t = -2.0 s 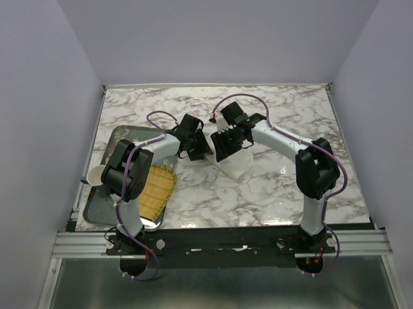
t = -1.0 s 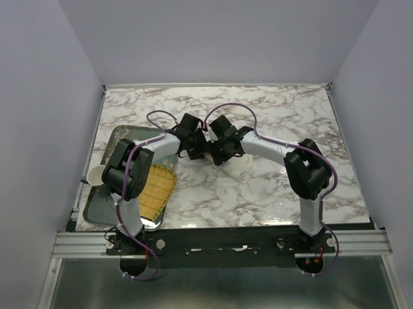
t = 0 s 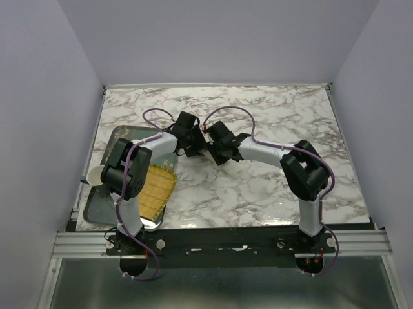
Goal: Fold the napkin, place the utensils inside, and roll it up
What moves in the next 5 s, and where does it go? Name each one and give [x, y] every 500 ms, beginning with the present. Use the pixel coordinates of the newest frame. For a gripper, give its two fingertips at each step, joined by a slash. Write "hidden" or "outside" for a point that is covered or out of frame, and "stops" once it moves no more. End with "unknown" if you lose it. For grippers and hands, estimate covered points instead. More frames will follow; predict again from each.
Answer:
robot's left gripper: [200, 153]/[209, 148] [196, 151]/[208, 146] [201, 160]/[212, 155] [208, 157]/[212, 154] [210, 154]/[213, 153] [210, 154]/[213, 153] [201, 158]/[210, 153] [202, 158]/[212, 152] [207, 157]/[215, 153] stops
robot's right gripper: [218, 161]/[223, 157] [216, 161]/[218, 160] [217, 162]/[218, 163] [219, 162]/[223, 163] [215, 167]/[226, 162] [215, 167]/[226, 161] [217, 166]/[219, 165] [220, 165]/[221, 165] [220, 166]/[222, 167] [222, 163]/[232, 160] [217, 166]/[229, 160]

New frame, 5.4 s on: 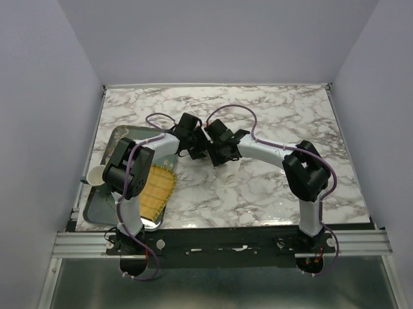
robot's right gripper: [215, 163]/[222, 160] [219, 160]/[221, 160] [219, 164]/[220, 164] [221, 163]/[224, 164] [218, 162]/[228, 158] [215, 165]/[227, 160] [213, 164]/[217, 163] [219, 162]/[220, 162] [221, 165]/[223, 166] [224, 162]/[233, 159] [218, 163]/[229, 157]

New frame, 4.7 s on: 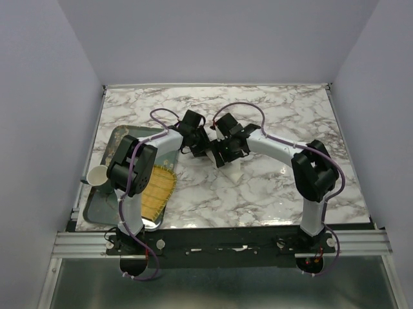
robot's right gripper: [219, 165]/[230, 160] [217, 164]/[228, 158] [214, 167]/[225, 162] [218, 164]/[221, 163] [220, 164]/[222, 164] [222, 164]/[227, 165] [218, 165]/[228, 161] [216, 168]/[227, 162] stops

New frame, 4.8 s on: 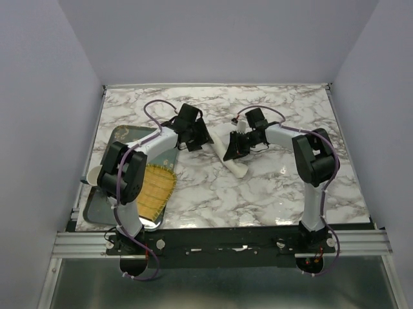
robot's left gripper: [202, 147]/[213, 142] [210, 151]/[219, 147] [212, 151]/[219, 148] [212, 151]/[219, 148] [212, 151]/[218, 148] [208, 152]/[218, 147] [206, 151]/[219, 145] [210, 152]/[220, 147] stops
robot's right gripper: [224, 160]/[226, 160] [222, 161]/[224, 162] [220, 157]/[229, 154] [217, 164]/[228, 159] [222, 164]/[233, 157] [225, 162]/[231, 159] [220, 160]/[224, 160] [220, 162]/[226, 163] [214, 166]/[225, 161] [217, 165]/[228, 160] [225, 161]/[229, 159]

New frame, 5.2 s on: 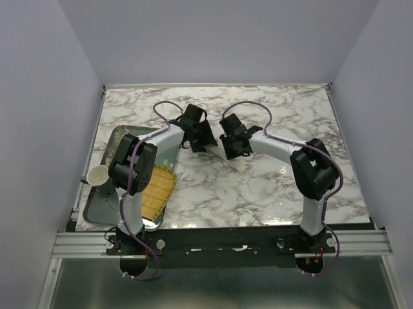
robot's left gripper: [207, 150]/[217, 145] [207, 148]/[217, 144] [213, 151]/[219, 149] [214, 151]/[219, 149] [210, 154]/[216, 152] [196, 151]/[201, 148] [197, 150]/[202, 147] [198, 150]/[203, 148] [211, 144]/[216, 141] [218, 144]/[223, 141] [217, 146]/[222, 143]
robot's right gripper: [228, 157]/[232, 156] [230, 153]/[233, 154] [227, 153]/[232, 155] [227, 153]/[235, 154] [222, 162]/[239, 153] [226, 161]/[242, 154] [225, 165]/[238, 159] [227, 163]/[234, 161] [228, 158]/[234, 159] [229, 157]/[234, 159] [231, 155]/[241, 157]

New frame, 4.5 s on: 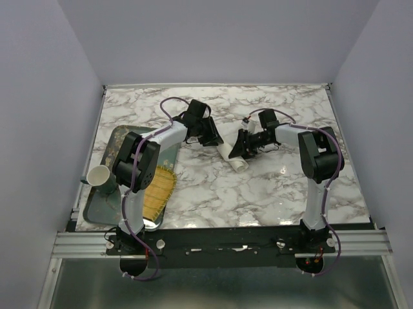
white cloth napkin: [230, 153] [229, 151] [225, 150] [224, 150] [226, 145] [225, 137] [223, 133] stops
robot's left gripper: [218, 144]/[223, 142] [217, 146]/[222, 144] [206, 142]/[210, 140] [199, 144]/[203, 141] [198, 142]/[203, 139] [199, 142]/[204, 139] [205, 141]/[211, 137] [213, 144]/[218, 141] [216, 143]/[220, 141] [216, 145]/[220, 143] [217, 147]/[221, 144]
robot's right gripper: [229, 157]/[234, 159] [231, 155]/[241, 156] [226, 163]/[241, 156] [232, 165]/[246, 155] [233, 161]/[243, 156] [229, 150]/[238, 147] stops

